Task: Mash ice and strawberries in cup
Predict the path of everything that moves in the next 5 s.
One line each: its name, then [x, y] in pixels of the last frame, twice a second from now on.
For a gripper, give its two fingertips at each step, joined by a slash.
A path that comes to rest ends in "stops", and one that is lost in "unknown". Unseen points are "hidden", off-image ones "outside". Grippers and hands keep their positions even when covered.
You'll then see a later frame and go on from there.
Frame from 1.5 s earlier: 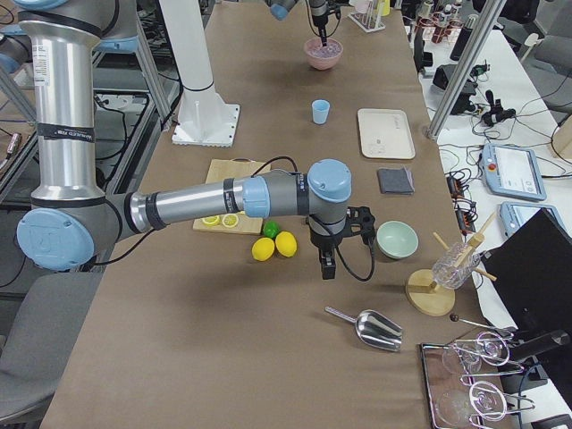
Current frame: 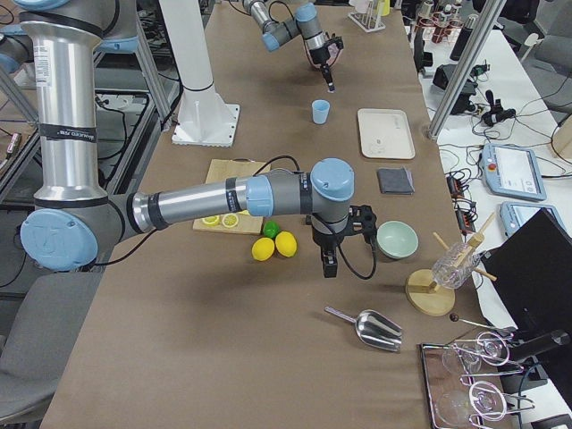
robot's left gripper: [332, 91]/[332, 93] [326, 101]/[326, 102] [323, 102]/[323, 105] [322, 90]/[324, 96] [328, 56]/[330, 63] [344, 19]/[345, 27] [343, 4]/[343, 11] stops
robot's right gripper: [324, 243]/[328, 273] [323, 244]/[327, 274] [324, 245]/[328, 275] [329, 239]/[334, 269] [346, 218]/[357, 243] [349, 194]/[361, 215] [339, 169]/[348, 189] [341, 161]/[350, 178] [339, 157]/[350, 172] [338, 163]/[349, 178] [336, 165]/[346, 180]

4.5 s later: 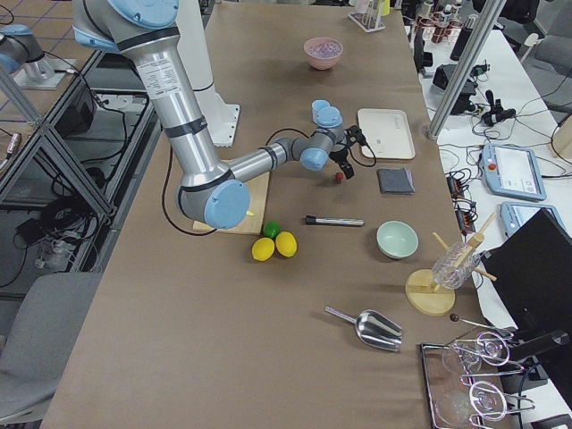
red strawberry: [339, 177] [339, 177] [340, 173] [343, 158] [346, 143] [343, 125] [328, 103] hidden hidden hidden hidden
robot's right gripper: [338, 163]/[349, 178] [336, 165]/[346, 180] [336, 170]/[345, 184] [338, 175]/[342, 180] [342, 156]/[347, 162] [343, 118]/[346, 124] [327, 98]/[330, 104] [319, 99]/[322, 104] [314, 98]/[320, 107] [323, 100]/[330, 115] [350, 130]/[352, 148]

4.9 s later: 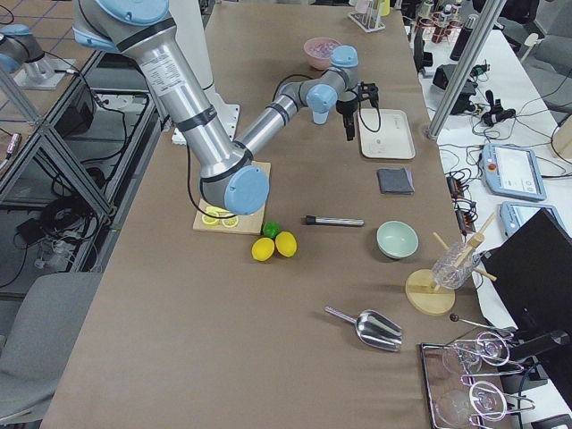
steel muddler with black tip: [334, 221] [334, 221] [334, 221] [334, 221] [334, 221] [334, 221] [334, 221] [335, 220] [341, 203] [353, 167] [361, 134]
robot's left gripper: outside outside outside outside outside/[354, 0] outside/[354, 0] outside/[354, 0] outside/[354, 0] outside outside outside
robot's right gripper: [347, 123]/[350, 141] [354, 178]/[353, 197] [350, 199]/[349, 219] [352, 204]/[353, 223] [352, 209]/[354, 228] [353, 211]/[355, 229] [354, 213]/[356, 229] [355, 219]/[355, 225] [364, 207]/[364, 213] [378, 164]/[379, 170] [383, 122]/[386, 128]

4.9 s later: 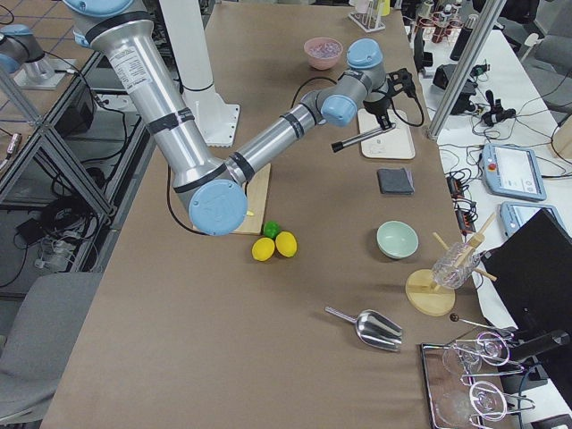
steel muddler with black tip: [363, 137] [350, 114] [334, 92] [322, 81] [316, 75] [318, 76] [321, 77] [324, 80] [327, 82] [328, 85] [328, 88]
robot's right gripper: [383, 127]/[386, 133] [368, 98]/[372, 103] [346, 74]/[350, 78] [328, 57]/[332, 61] [326, 55]/[329, 59] [323, 55]/[326, 59] [327, 59]/[330, 62] [330, 58]/[334, 62] [333, 64]/[336, 67] [333, 68]/[336, 71] [333, 73]/[336, 77]

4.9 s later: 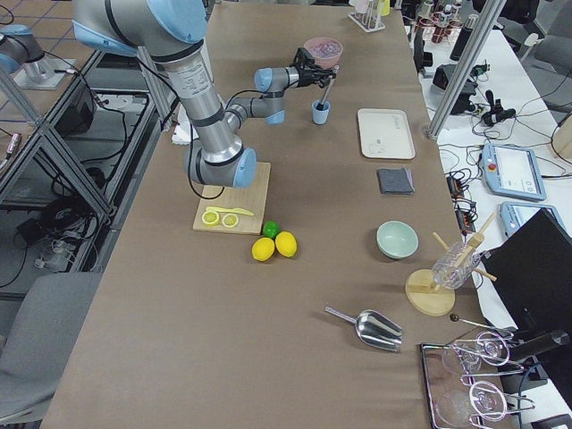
steel muddler with black tip: [328, 88] [328, 82] [327, 76] [329, 77] [332, 82] [334, 87] [335, 88] [336, 90] [347, 84] [362, 76] [376, 92]
robot's right gripper: [333, 73]/[336, 76] [333, 73]/[336, 77] [334, 56]/[337, 60] [339, 56]/[342, 59] [340, 63]/[343, 66] [341, 70]/[344, 73] [342, 73]/[345, 77] [343, 74]/[346, 77] [349, 61]/[352, 64] [364, 45]/[367, 49] [393, 70]/[396, 73]

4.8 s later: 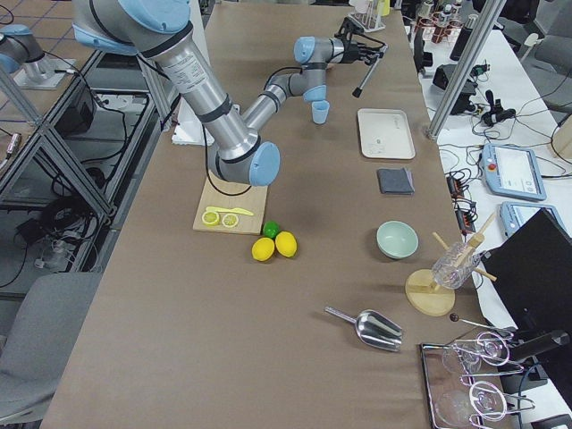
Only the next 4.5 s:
steel muddler with black tip: [370, 72] [384, 120] [389, 160] [371, 176] [352, 193] [348, 202] [344, 211] [340, 220] stops
robot's right gripper: [379, 52]/[382, 55] [410, 101]/[413, 105] [411, 155]/[413, 160] [395, 181]/[396, 186] [373, 194]/[374, 199] [365, 205]/[366, 210] [364, 217]/[365, 222] [361, 219]/[362, 224] stops

